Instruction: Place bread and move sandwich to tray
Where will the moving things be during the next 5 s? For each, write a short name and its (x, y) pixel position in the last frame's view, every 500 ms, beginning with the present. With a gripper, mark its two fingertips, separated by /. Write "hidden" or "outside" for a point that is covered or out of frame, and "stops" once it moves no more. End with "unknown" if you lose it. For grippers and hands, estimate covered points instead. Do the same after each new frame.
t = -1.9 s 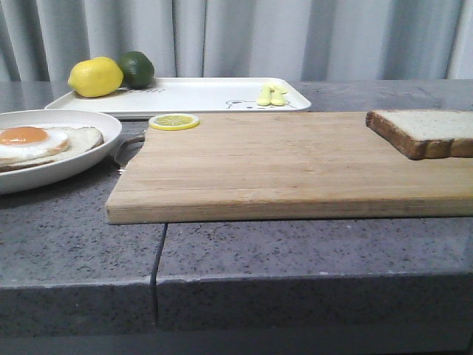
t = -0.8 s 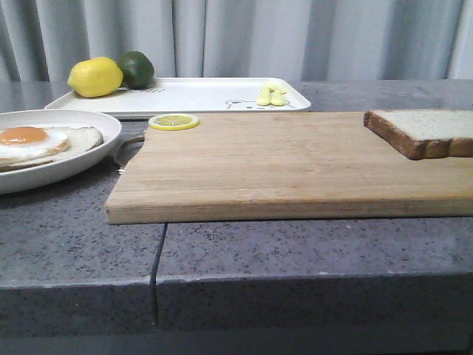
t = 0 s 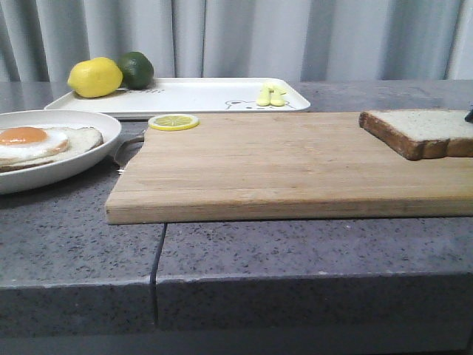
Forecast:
plain bread slice: (429, 133) (432, 122) (406, 79) (301, 8) (163, 16) (108, 53) (53, 90) (38, 112) (38, 112) (43, 117) (43, 117)
right gripper: (466, 119)/(472, 146) outside outside outside outside outside (74, 77)/(80, 95) (76, 92)/(81, 110) (71, 86)/(84, 113) (64, 65)/(103, 106) outside

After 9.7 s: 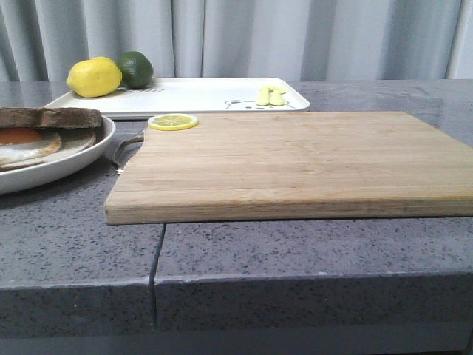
plain bread slice: (38, 118) (35, 118) (56, 85) hidden hidden hidden hidden (182, 69) (184, 74) stops
round white plate: (27, 150) (24, 150) (46, 123) (68, 16) (103, 7) (132, 28) (159, 65) (176, 89) (178, 93) stops
fried egg: (18, 144) (15, 144) (41, 110) (61, 4) hidden hidden hidden (180, 81) (182, 87) stops
egg-topped bread slice: (30, 150) (27, 150) (50, 121) (65, 10) hidden hidden hidden (180, 87) (182, 92) stops
left gripper: outside outside outside outside (50, 20)/(55, 2) (70, 41)/(74, 25) (99, 72)/(104, 59) (118, 94)/(124, 84) (119, 98)/(127, 89) (112, 85)/(127, 75) (102, 69)/(126, 55)

